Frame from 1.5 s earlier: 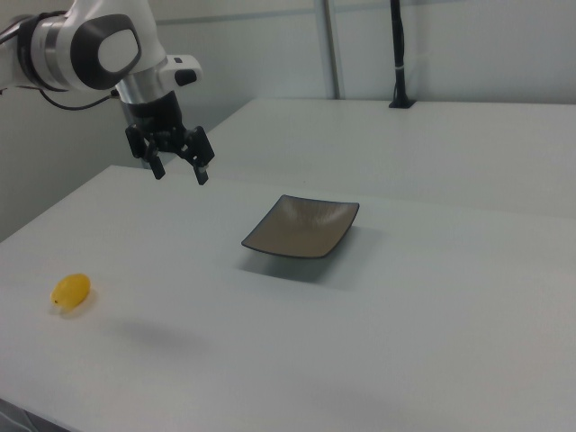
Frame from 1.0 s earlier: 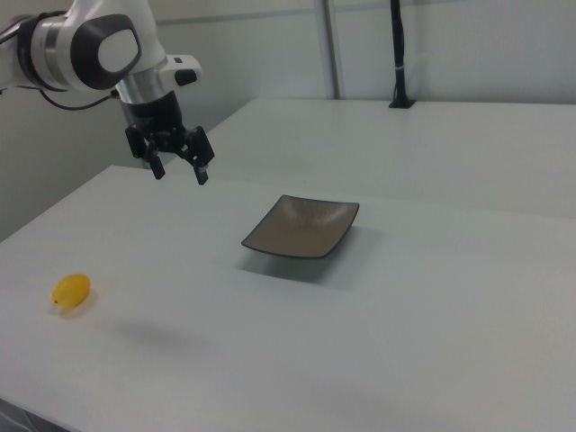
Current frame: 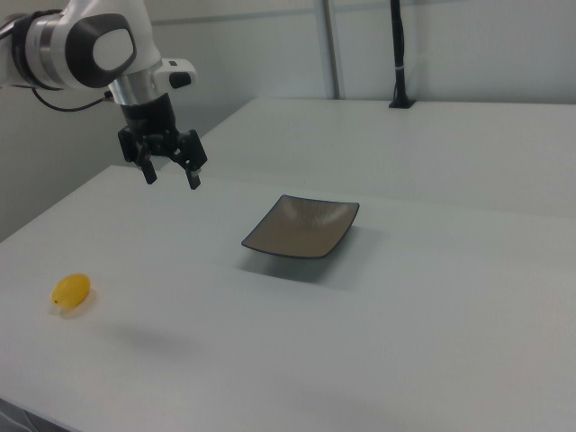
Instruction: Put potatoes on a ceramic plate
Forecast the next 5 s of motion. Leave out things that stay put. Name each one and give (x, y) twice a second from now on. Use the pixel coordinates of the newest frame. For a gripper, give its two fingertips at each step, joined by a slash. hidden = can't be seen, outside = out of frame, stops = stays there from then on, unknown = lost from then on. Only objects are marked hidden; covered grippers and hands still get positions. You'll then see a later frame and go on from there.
yellow potato: (71, 292) (71, 292) (71, 292) (71, 292) (71, 292) (71, 292) (71, 292) (70, 292) (70, 292) (78, 277) (97, 246)
gripper: (196, 188)/(156, 183) (162, 192)/(124, 187) (103, 195)/(67, 187) (62, 205)/(28, 195) (51, 231)/(20, 222) (64, 260)/(35, 252) (77, 285)/(48, 278) (84, 292)/(55, 285) (84, 297)/(64, 293) (88, 289)/(68, 284) (106, 251)/(87, 246)

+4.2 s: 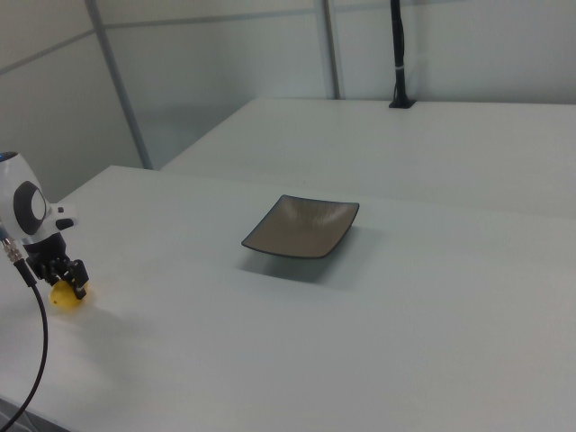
yellow potato: (69, 293) (86, 262) (109, 230) (134, 200) (176, 193) (219, 187) (262, 195) (292, 208) (298, 219) (299, 222) (300, 224)
gripper: (81, 297)/(61, 293) (99, 273)/(80, 268) (113, 233)/(93, 228) (149, 209)/(126, 205) (182, 211)/(156, 209) (238, 194)/(212, 192) (290, 191)/(266, 190) (309, 209)/(286, 207) (314, 226)/(292, 223) (319, 219)/(286, 215) (297, 189)/(263, 184)

